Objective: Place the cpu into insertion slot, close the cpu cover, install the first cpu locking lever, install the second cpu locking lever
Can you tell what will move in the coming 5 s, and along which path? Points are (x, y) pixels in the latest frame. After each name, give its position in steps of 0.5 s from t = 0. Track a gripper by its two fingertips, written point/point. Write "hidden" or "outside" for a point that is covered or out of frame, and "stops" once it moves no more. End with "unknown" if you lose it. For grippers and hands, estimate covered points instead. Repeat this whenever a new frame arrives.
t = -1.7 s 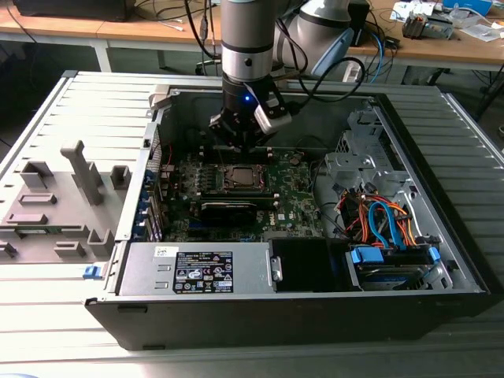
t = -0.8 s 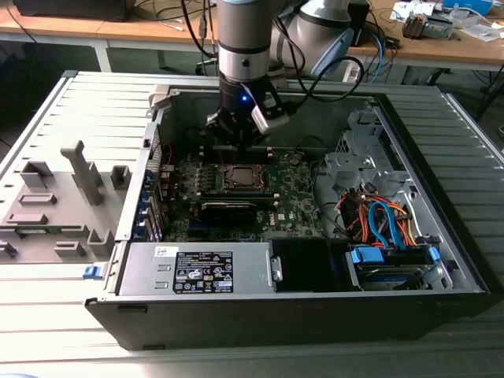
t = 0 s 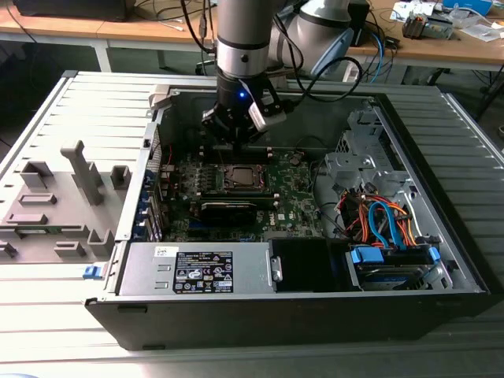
first metal cpu locking lever: (221, 158) (221, 158) (221, 158) (221, 158) (221, 158) (221, 158) (221, 158) (222, 158) (222, 158) (228, 157) (239, 158)
second metal cpu locking lever: (259, 179) (259, 179) (259, 179) (259, 179) (259, 179) (259, 179) (259, 179) (259, 179) (259, 179) (255, 180) (243, 183)
gripper: (237, 158)/(237, 158) (233, 154)/(232, 154) (225, 154)/(225, 154) (218, 154)/(217, 154) (210, 154)/(210, 154) (209, 152)/(209, 152) (209, 149)/(209, 149) (209, 147)/(209, 147) (215, 147)/(215, 147) (221, 147)/(221, 147) (225, 147)/(225, 147)

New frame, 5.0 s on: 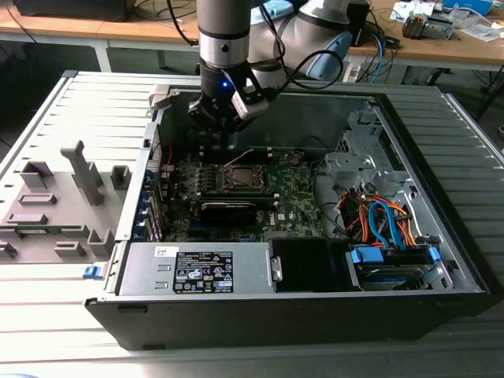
gripper: (225, 147)/(225, 147) (225, 149)/(225, 149) (225, 152)/(225, 152) (226, 155)/(226, 155) (227, 157)/(226, 157) (228, 159)/(228, 159) (231, 160)/(230, 160) (231, 161)/(231, 161) (232, 162)/(232, 162) (236, 162)/(235, 162) (238, 163)/(237, 163)

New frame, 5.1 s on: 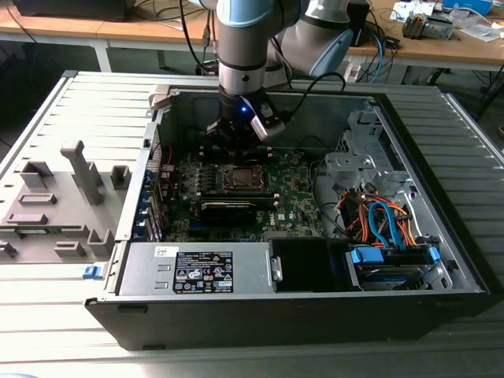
gripper: (238, 163)/(238, 163) (242, 164)/(242, 164) (245, 165)/(245, 165) (248, 165)/(247, 165) (250, 166)/(249, 166) (255, 166)/(255, 166) (256, 164)/(256, 164) (257, 159)/(256, 159) (255, 158)/(255, 158) (243, 158)/(243, 158) (234, 157)/(234, 157)

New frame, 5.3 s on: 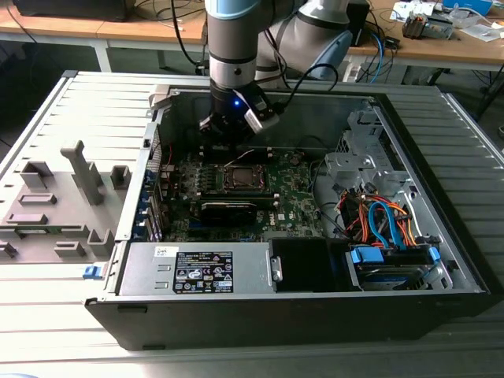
gripper: (233, 158)/(233, 158) (233, 162)/(233, 162) (235, 163)/(235, 163) (240, 164)/(240, 164) (245, 164)/(245, 164) (250, 165)/(249, 165) (252, 165)/(252, 165) (254, 166)/(254, 166) (255, 166)/(254, 166) (255, 164)/(255, 164) (255, 161)/(255, 161)

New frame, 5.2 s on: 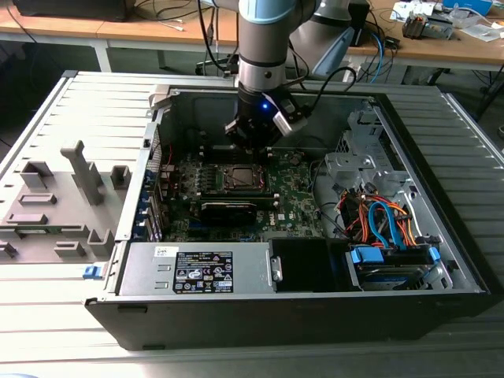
gripper: (255, 161)/(255, 161) (256, 166)/(255, 166) (256, 168)/(255, 168) (255, 169)/(255, 169) (256, 172)/(255, 172) (256, 175)/(255, 175) (256, 170)/(256, 170) stops

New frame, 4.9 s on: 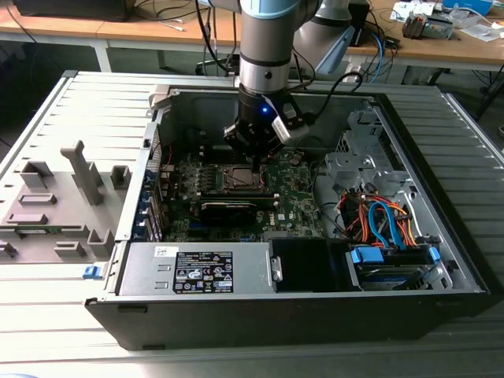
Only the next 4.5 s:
gripper: (257, 171)/(256, 171) (257, 175)/(257, 175) (257, 182)/(257, 182) (258, 185)/(257, 185) (258, 189)/(257, 190) (255, 190)/(255, 190) (250, 190)/(250, 190) (246, 193)/(245, 193) (241, 193)/(240, 193) (235, 193)/(235, 193)

